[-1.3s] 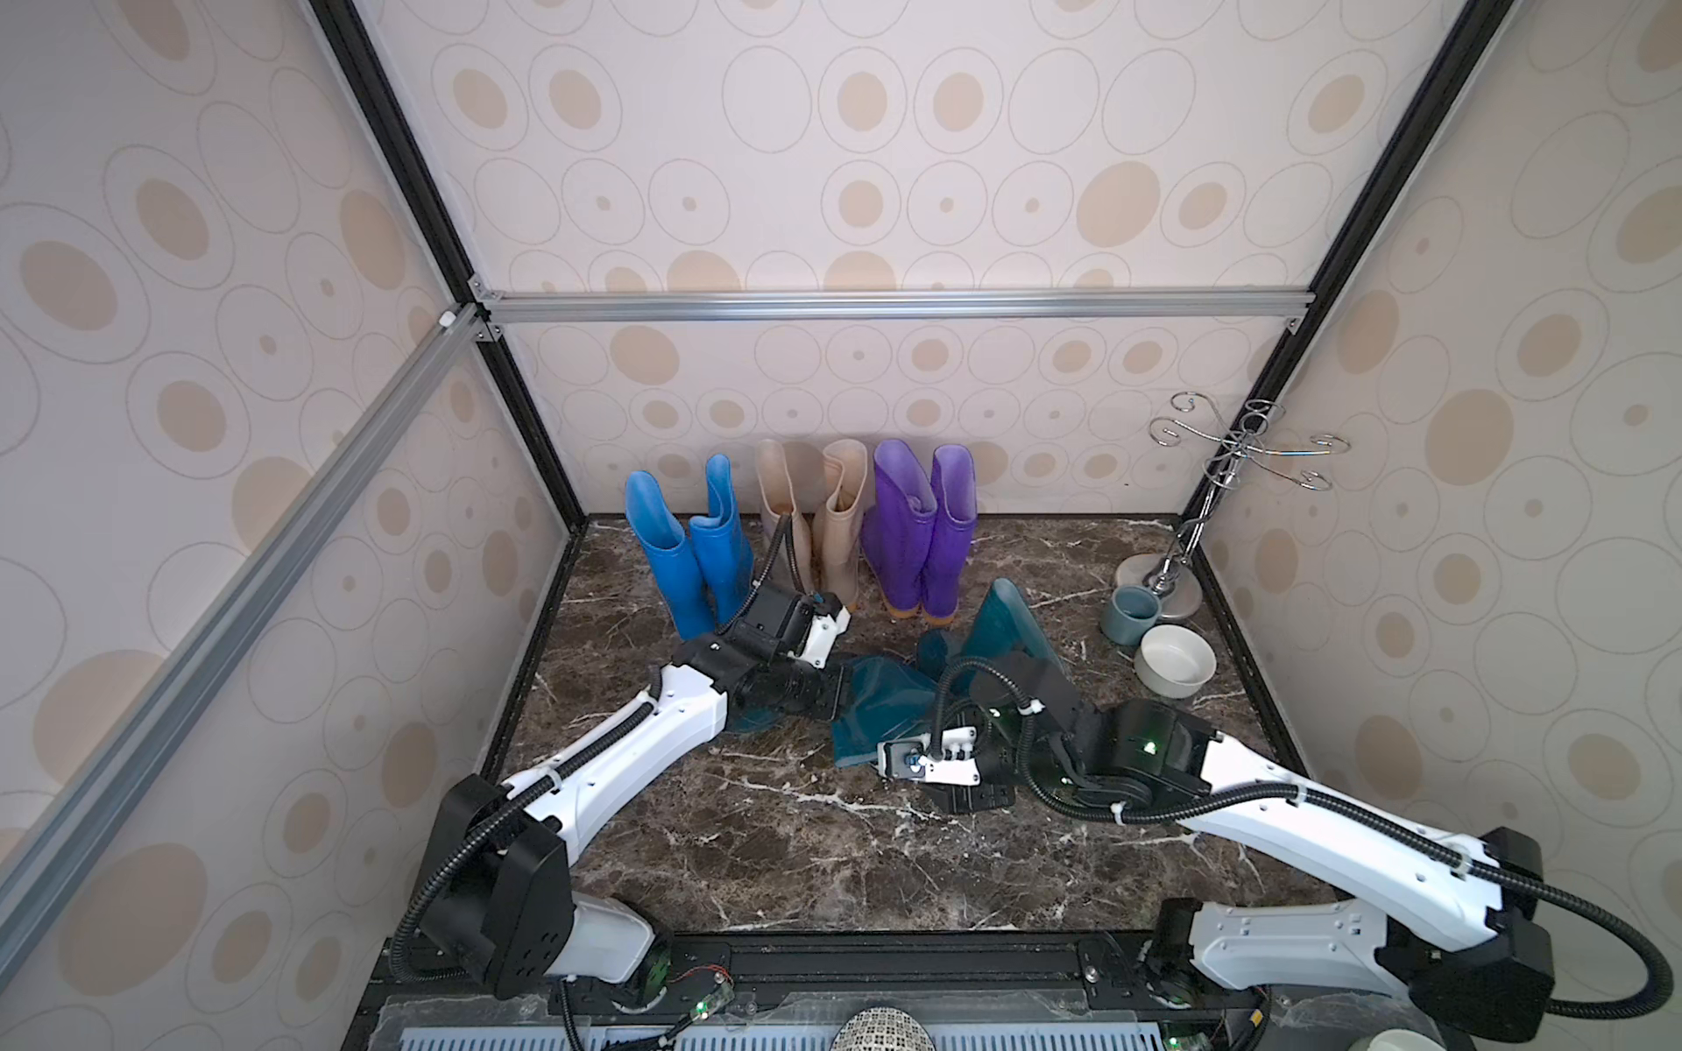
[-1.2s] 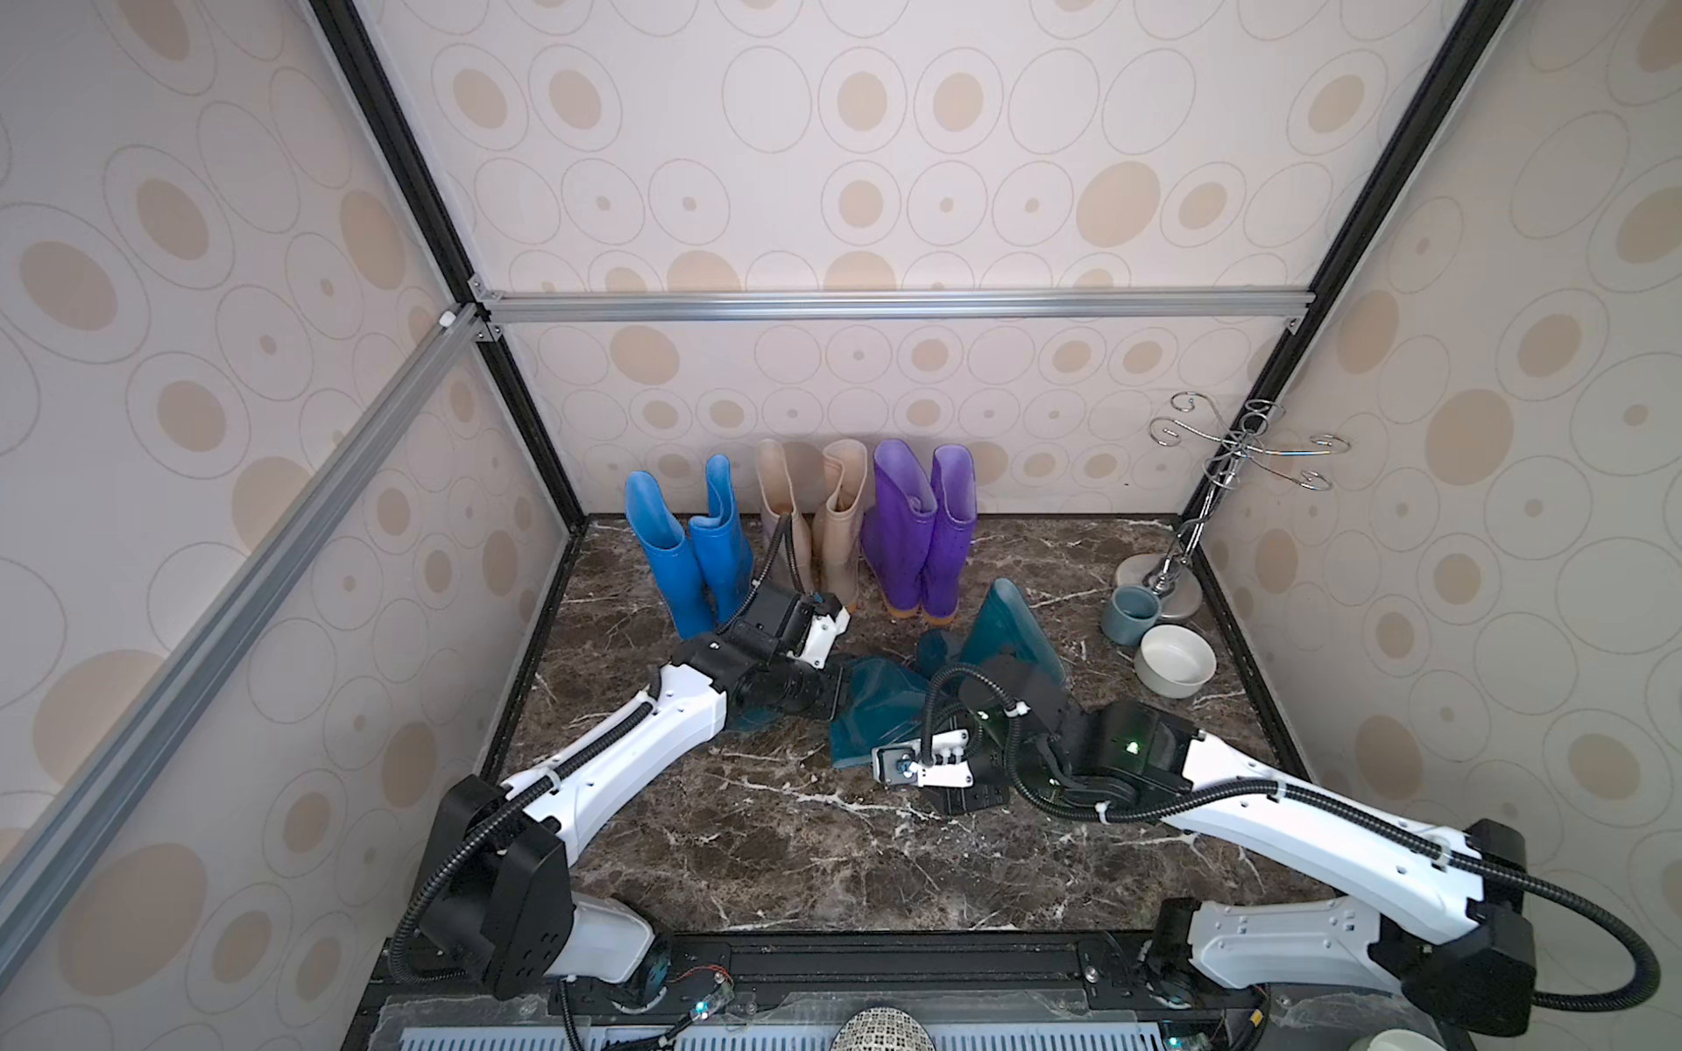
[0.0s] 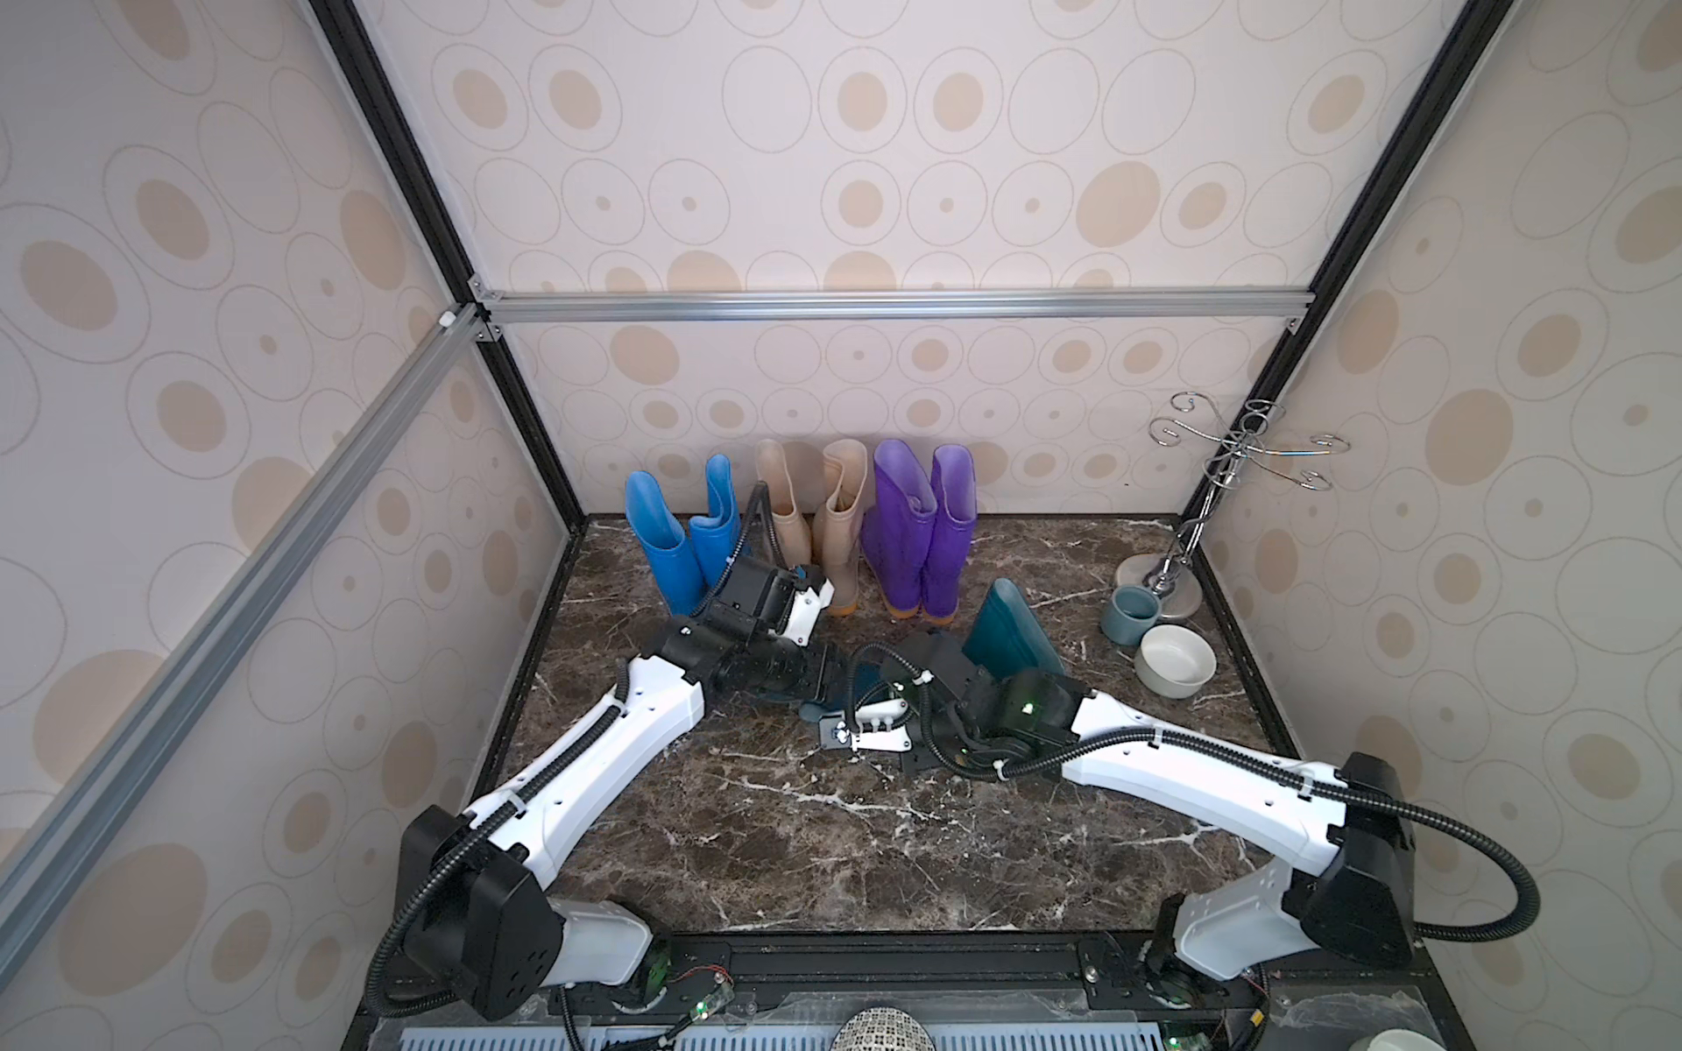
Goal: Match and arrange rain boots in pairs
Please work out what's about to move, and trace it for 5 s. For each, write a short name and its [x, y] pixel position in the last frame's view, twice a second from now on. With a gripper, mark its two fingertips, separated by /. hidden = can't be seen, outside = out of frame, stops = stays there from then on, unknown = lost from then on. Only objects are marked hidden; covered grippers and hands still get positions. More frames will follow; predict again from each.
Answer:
teal rain boot: [846, 704] [840, 728] [857, 722] [886, 713] [886, 730] [886, 726] [891, 721] [897, 697] [889, 674] stops
teal rain boot: [993, 678] [993, 678] [993, 678] [993, 678] [993, 678] [993, 678] [992, 678] [971, 678] [946, 666] stops
left gripper: [844, 688]/[849, 667] [812, 636]/[815, 602] [801, 628]/[804, 593] [805, 632]/[807, 595] [820, 645]/[822, 608] [855, 679]/[857, 642] [869, 677]/[873, 652] [878, 649]/[883, 628] [872, 627]/[877, 608] [874, 621]/[879, 592] [818, 624]/[821, 591]
right gripper: [823, 744]/[825, 720] [826, 717]/[834, 702] [880, 703]/[895, 689] [900, 678]/[902, 657] [886, 651]/[871, 617] [982, 624]/[970, 588] [1009, 637]/[1001, 606] [982, 636]/[976, 607] [956, 619]/[953, 594] [939, 617]/[938, 587] [973, 588]/[971, 550]

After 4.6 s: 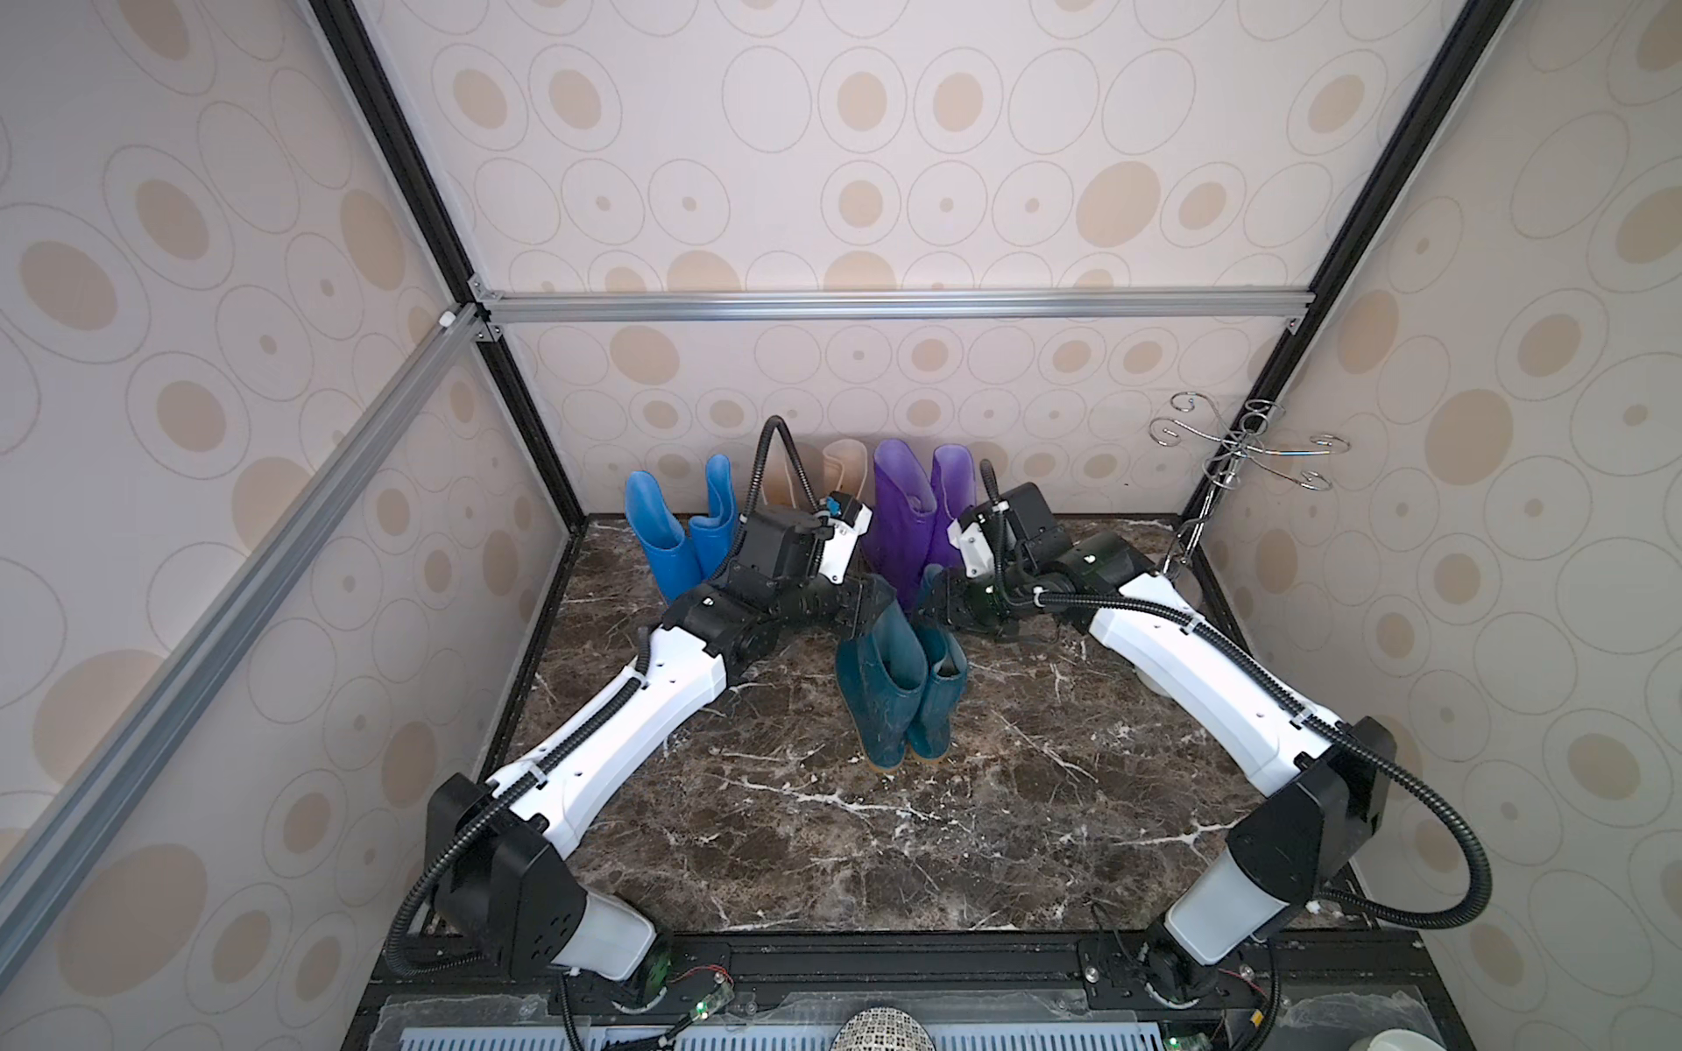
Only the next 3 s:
left gripper: [875, 620]/[880, 589] [804, 625]/[807, 591] [732, 717]/[729, 683] [720, 733]/[718, 699] [718, 709]/[712, 673] [715, 702]/[710, 662] [715, 699]/[707, 657]
right gripper: [936, 617]/[936, 586] [982, 580]/[980, 542] [1080, 675]/[1080, 641] [1059, 709]/[1059, 678] stops

